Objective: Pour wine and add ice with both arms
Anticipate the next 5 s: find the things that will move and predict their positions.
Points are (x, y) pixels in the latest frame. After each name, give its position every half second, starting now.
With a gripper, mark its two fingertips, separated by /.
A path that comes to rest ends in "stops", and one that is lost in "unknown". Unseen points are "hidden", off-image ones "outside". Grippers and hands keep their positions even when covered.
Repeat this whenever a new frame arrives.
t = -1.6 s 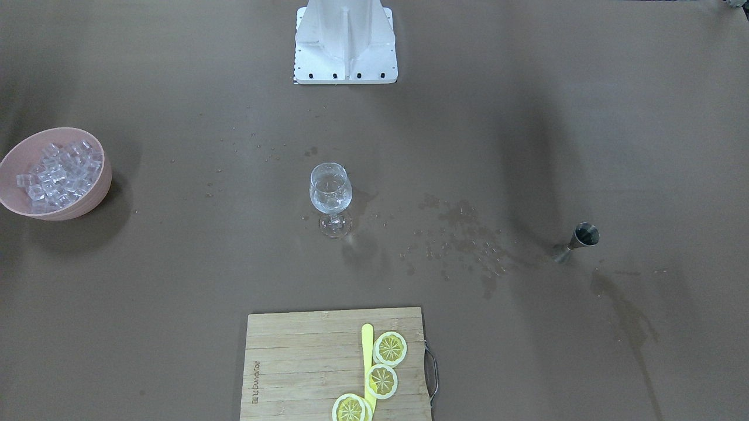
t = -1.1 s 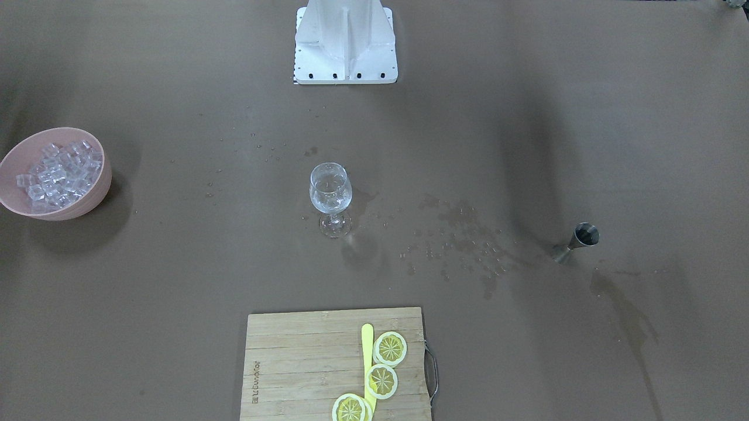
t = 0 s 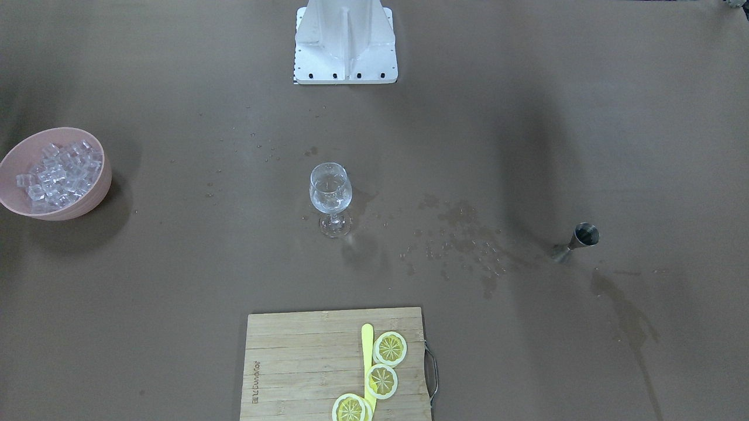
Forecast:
robot's left gripper: outside outside outside/(748, 152) (741, 151)/(690, 148) (692, 160)/(646, 160) (639, 165)/(596, 168) (610, 175)/(567, 180) (598, 200)/(556, 207) (597, 215)/(555, 223) (579, 223)/(539, 231) (585, 224)/(546, 232)

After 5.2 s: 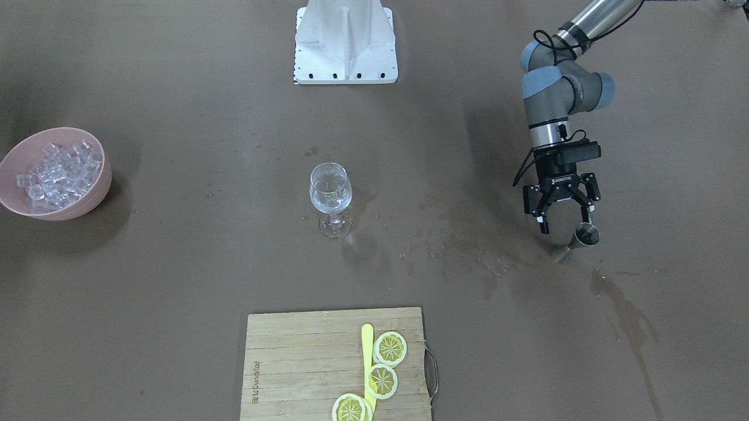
steel jigger: (577, 242) (577, 242) (577, 242) (577, 242) (577, 242) (577, 241) (577, 240) (569, 226) (558, 207) (532, 186) (481, 163)
robot's left gripper: (587, 226)/(547, 234) (584, 229)/(545, 238) (592, 236)/(552, 246) (595, 247)/(555, 258) (597, 250)/(559, 261) (591, 256)/(568, 263) (582, 258)/(574, 261) (568, 246)/(559, 248) (549, 224)/(539, 225) (528, 212)/(518, 212) (489, 191)/(477, 190)

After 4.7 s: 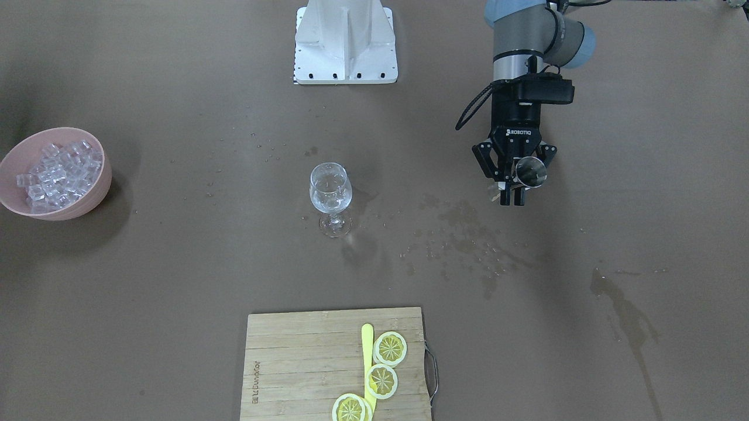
steel jigger: (522, 179) (462, 156) (402, 132) (366, 119) (352, 116) (343, 125) (334, 130) (335, 128) (336, 126) (336, 132) (336, 139)
robot's left gripper: (519, 207)/(508, 207) (463, 182)/(452, 181) (393, 154)/(383, 151) (366, 141)/(356, 138) (356, 136)/(346, 133) (355, 145)/(345, 142) (345, 149)/(335, 146) (345, 141)/(335, 138) (352, 140)/(342, 137) (352, 146)/(343, 143) (354, 149)/(344, 146)

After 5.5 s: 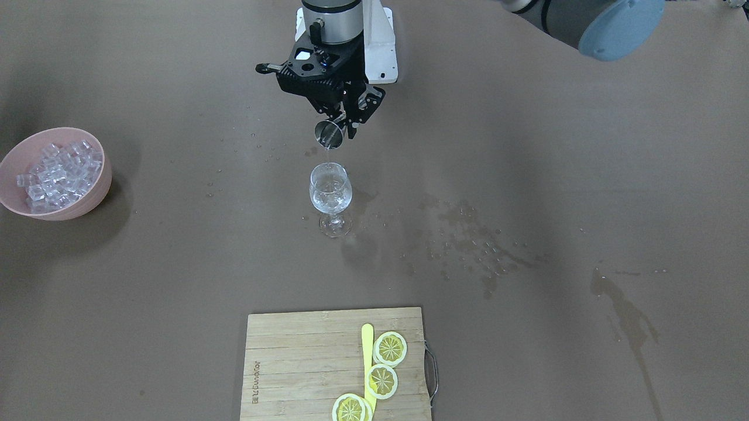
steel jigger: (332, 130) (333, 131) (333, 132) (339, 134) (358, 134) (378, 135) (431, 146) (515, 166) (545, 174) (537, 173) (530, 173)
robot's left gripper: (352, 137)/(342, 134) (358, 134)/(348, 132) (359, 129)/(349, 127) (362, 128)/(353, 126) (364, 127)/(355, 125) (386, 136)/(376, 134) (442, 153)/(431, 151) (508, 185)/(496, 185) (558, 196)/(547, 197) (527, 191)/(519, 192) (530, 196)/(521, 197)

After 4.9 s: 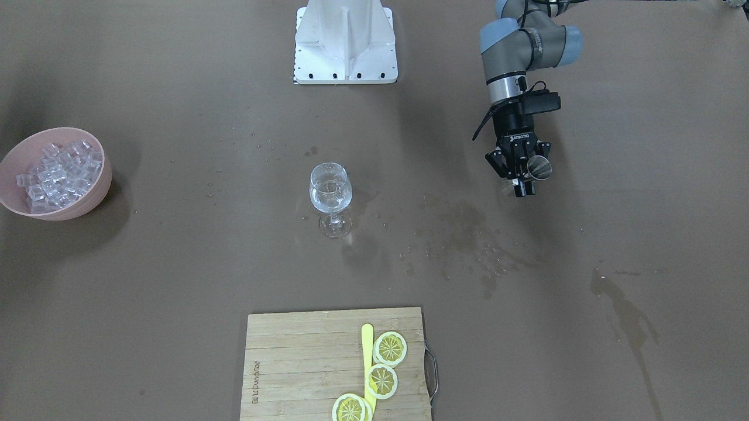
steel jigger: (531, 173) (521, 174) (511, 176) (508, 180) stops
robot's left gripper: (530, 195)/(522, 197) (522, 197)/(513, 198) (516, 195)/(506, 197) (521, 191)/(492, 197) (526, 181)/(487, 187) (546, 167)/(506, 173) (540, 149)/(499, 152) (542, 145)/(498, 145) (604, 164)/(554, 161) (659, 182)/(604, 180) (694, 188)/(634, 187)
robot's right gripper: outside outside outside outside outside outside outside outside outside (43, 172)/outside (72, 175)/(22, 187)

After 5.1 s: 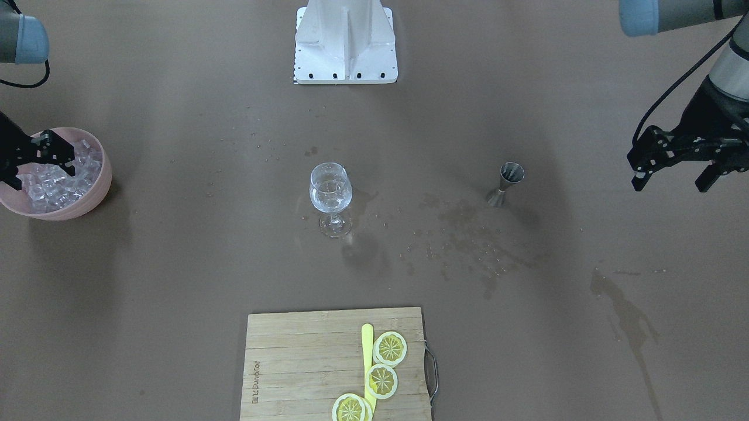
clear ice cube: (58, 174) (58, 174) (58, 174) (53, 174) (61, 174) (144, 171) (227, 168) (283, 164) (312, 160) (319, 161) (320, 164)
robot's left gripper: (696, 189)/(636, 187) (698, 188)/(638, 187) (697, 188)/(637, 187) (697, 188)/(637, 187) (708, 188)/(648, 189) outside/(717, 192) outside outside stops
robot's right gripper: (74, 175)/(24, 187) (82, 169)/(36, 181) (78, 171)/(50, 178) (66, 175)/(55, 178) (53, 172)/(41, 176) (104, 178)/(92, 182) (235, 172)/(224, 174) (295, 168)/(284, 170) (323, 164)/(312, 167) (330, 163)/(319, 166) (330, 168)/(318, 171)

